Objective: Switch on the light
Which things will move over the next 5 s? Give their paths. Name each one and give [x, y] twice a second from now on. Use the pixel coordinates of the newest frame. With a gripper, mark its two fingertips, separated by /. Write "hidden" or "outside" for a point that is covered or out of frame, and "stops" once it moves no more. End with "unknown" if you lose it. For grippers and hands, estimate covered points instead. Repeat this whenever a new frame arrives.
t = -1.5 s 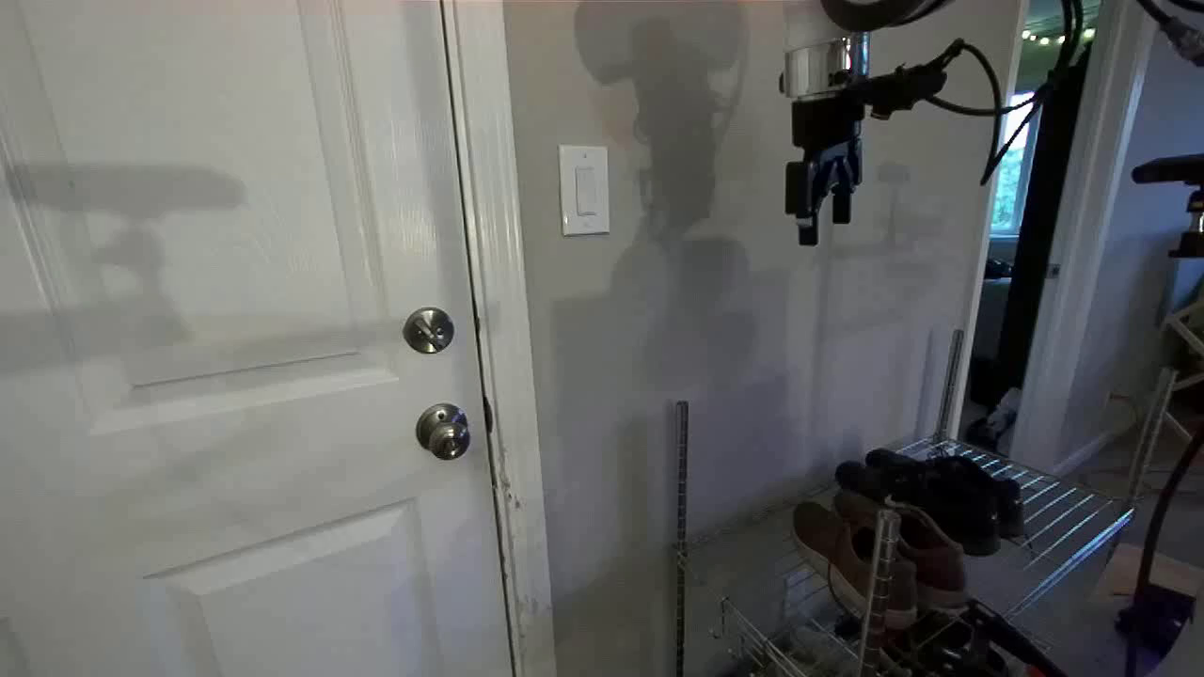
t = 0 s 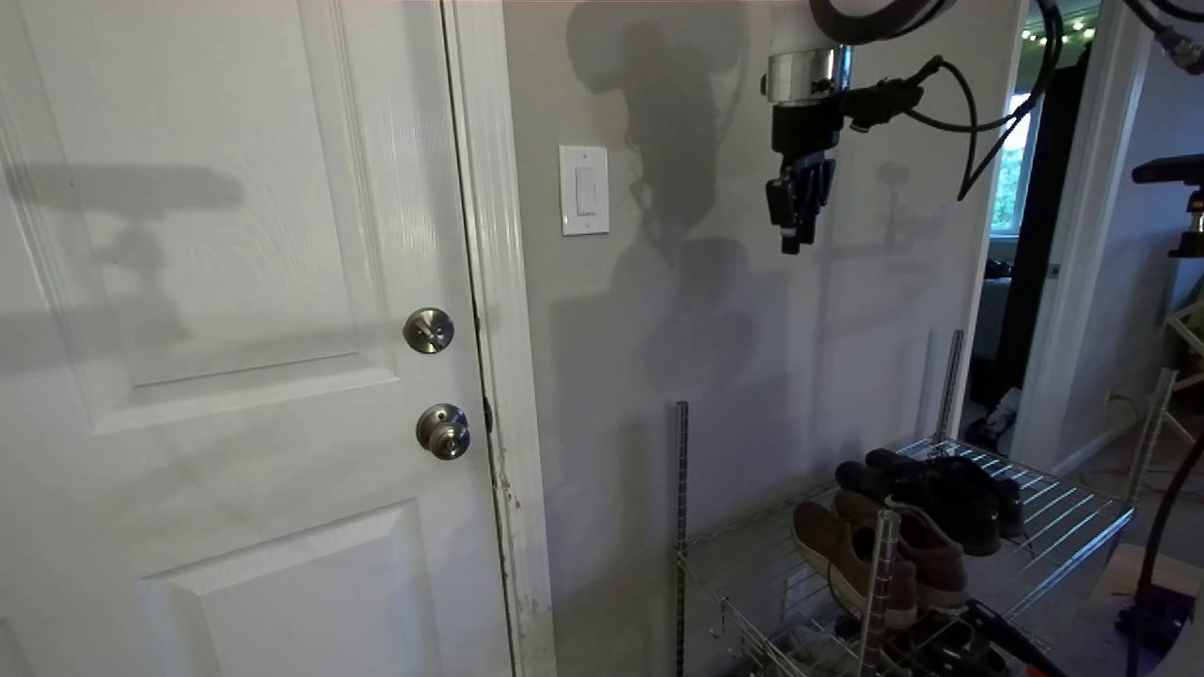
robot gripper: [790, 252]/[805, 243] [743, 266]/[749, 264] [706, 264]/[712, 262] [677, 251]/[681, 249] [646, 232]/[650, 230] [628, 210]/[631, 208] [616, 202]/[620, 200] [605, 193]/[609, 191] [591, 185]/[594, 183] [577, 177]/[580, 175] [576, 177]/[579, 175]

